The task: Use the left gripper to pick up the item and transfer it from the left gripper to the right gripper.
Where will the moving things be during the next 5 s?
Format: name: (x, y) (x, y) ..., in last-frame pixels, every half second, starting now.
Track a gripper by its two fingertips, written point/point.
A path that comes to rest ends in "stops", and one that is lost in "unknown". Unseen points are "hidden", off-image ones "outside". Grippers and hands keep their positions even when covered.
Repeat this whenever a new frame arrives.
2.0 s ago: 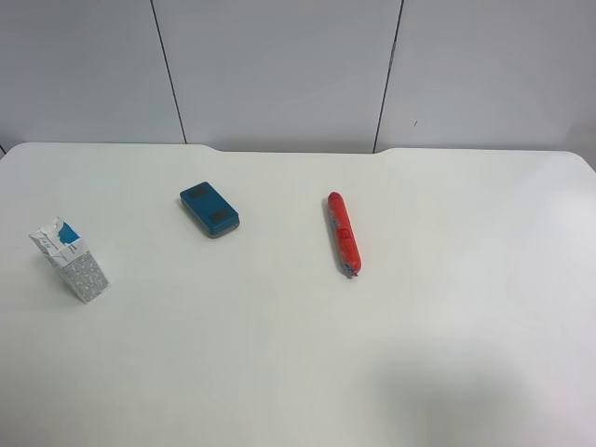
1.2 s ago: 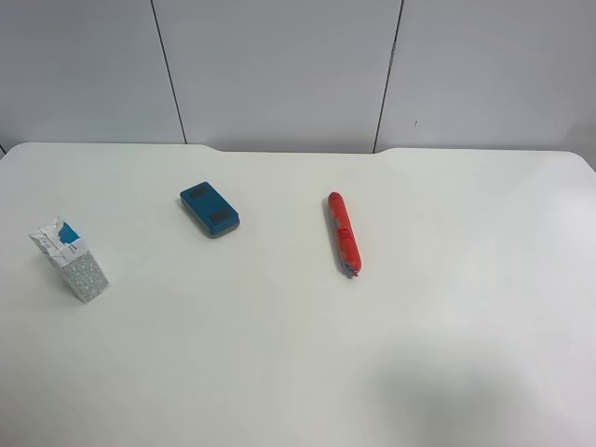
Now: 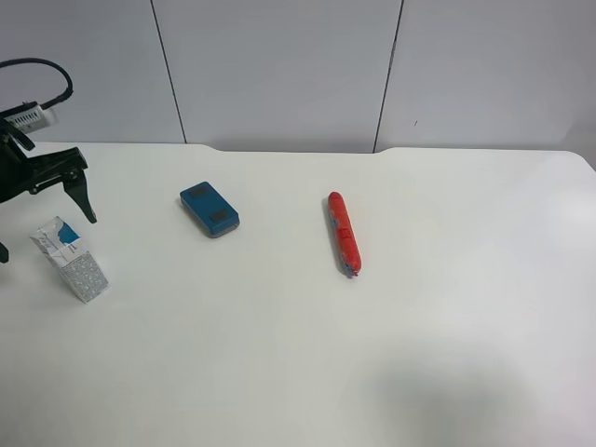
white and blue milk carton: (71, 261) (71, 261) (69, 260) (102, 241) (158, 209) (251, 227) (271, 209) (275, 208) (277, 209) (285, 212) (301, 216)
left gripper: (94, 222)/(6, 261) (104, 236)/(31, 275) (89, 243)/(37, 260) (112, 224)/(84, 236) (161, 187)/(159, 206) (245, 198)/(249, 232) (261, 185)/(266, 222) (264, 184)/(270, 222) (264, 185)/(270, 224) (269, 184)/(276, 229) (279, 180)/(288, 237)
right gripper: outside outside outside outside outside outside outside outside (448, 124)/(406, 198) (332, 153)/(313, 255) (321, 167)/(309, 275)

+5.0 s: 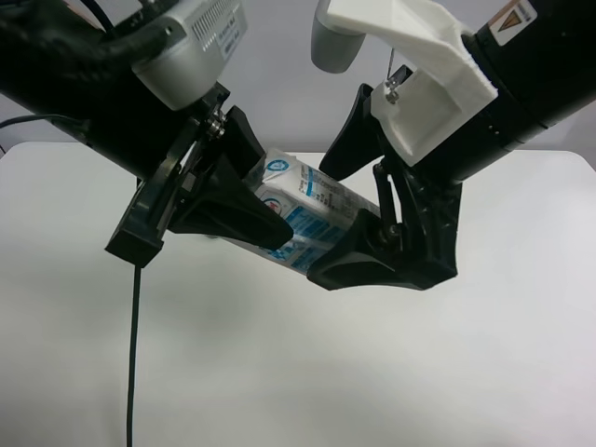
white and blue milk carton: (303, 216) (308, 211) (314, 213) (314, 213) (314, 213) (313, 212) (307, 206) (296, 193) (316, 175) (358, 213) (347, 263)
left gripper: (279, 180)/(289, 237) (290, 166)/(301, 229) (306, 143)/(305, 230) (274, 118)/(280, 218) (135, 106)/(153, 193) (34, 129)/(63, 214) outside outside outside outside outside
right gripper: (320, 169)/(309, 277) (321, 197)/(312, 263) (330, 199)/(321, 261) (330, 199)/(321, 261) (330, 199)/(321, 261) (329, 198)/(320, 260) (323, 193)/(314, 254) (312, 183)/(301, 243) (330, 174)/(314, 219) (368, 214)/(349, 247) (357, 265)/(340, 294)

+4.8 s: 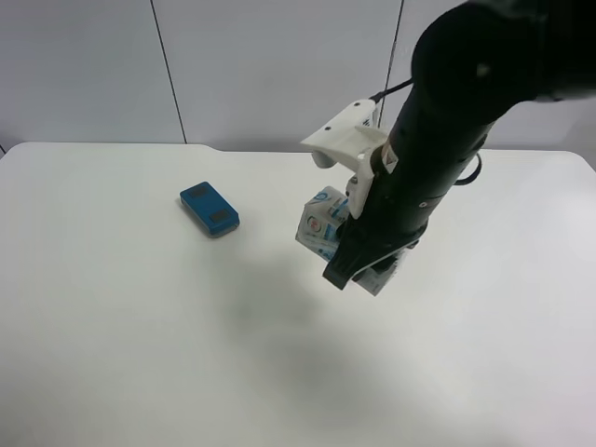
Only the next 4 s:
white and blue milk carton: (352, 240) (341, 288) (339, 313) stops
right gripper: (361, 242)/(344, 272) (352, 290)/(336, 318) (351, 309)/(334, 338) (436, 306)/(410, 366) (521, 303)/(486, 393) (569, 302)/(529, 409) outside outside outside

